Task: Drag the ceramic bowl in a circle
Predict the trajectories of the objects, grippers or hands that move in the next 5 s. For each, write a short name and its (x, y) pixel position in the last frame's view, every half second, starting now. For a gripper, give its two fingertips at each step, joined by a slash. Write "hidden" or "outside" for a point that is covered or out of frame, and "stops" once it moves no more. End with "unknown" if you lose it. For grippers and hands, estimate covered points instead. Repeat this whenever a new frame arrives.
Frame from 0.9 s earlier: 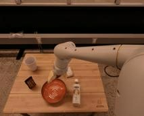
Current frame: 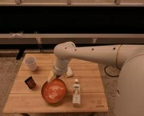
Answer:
orange ceramic bowl: (54, 91) (54, 91) (54, 91) (54, 91) (54, 91) (54, 91) (54, 91) (54, 91) (58, 84) (60, 78) (53, 79)
brown snack bar: (57, 74) (57, 74) (57, 74) (57, 74) (57, 74) (57, 74) (57, 74) (57, 74) (58, 73) (56, 70) hidden
robot's right gripper: (49, 83)/(64, 79) (49, 83)/(64, 79) (49, 83)/(64, 79) (49, 83)/(64, 79) (52, 84)/(66, 80) (55, 87)/(69, 82) (58, 87)/(71, 82) (62, 86)/(69, 84) (69, 81)/(70, 81) (70, 76)/(71, 76) (63, 73)/(64, 73)

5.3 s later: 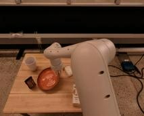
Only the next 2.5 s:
orange ceramic bowl: (48, 79) (48, 88) (50, 88) (54, 84) (58, 79) (51, 83)
robot's right gripper: (59, 75)/(60, 75) (56, 83)/(56, 83) (65, 86)/(66, 86) (74, 80)/(75, 80) (68, 76)/(70, 76) (57, 78)/(65, 75)

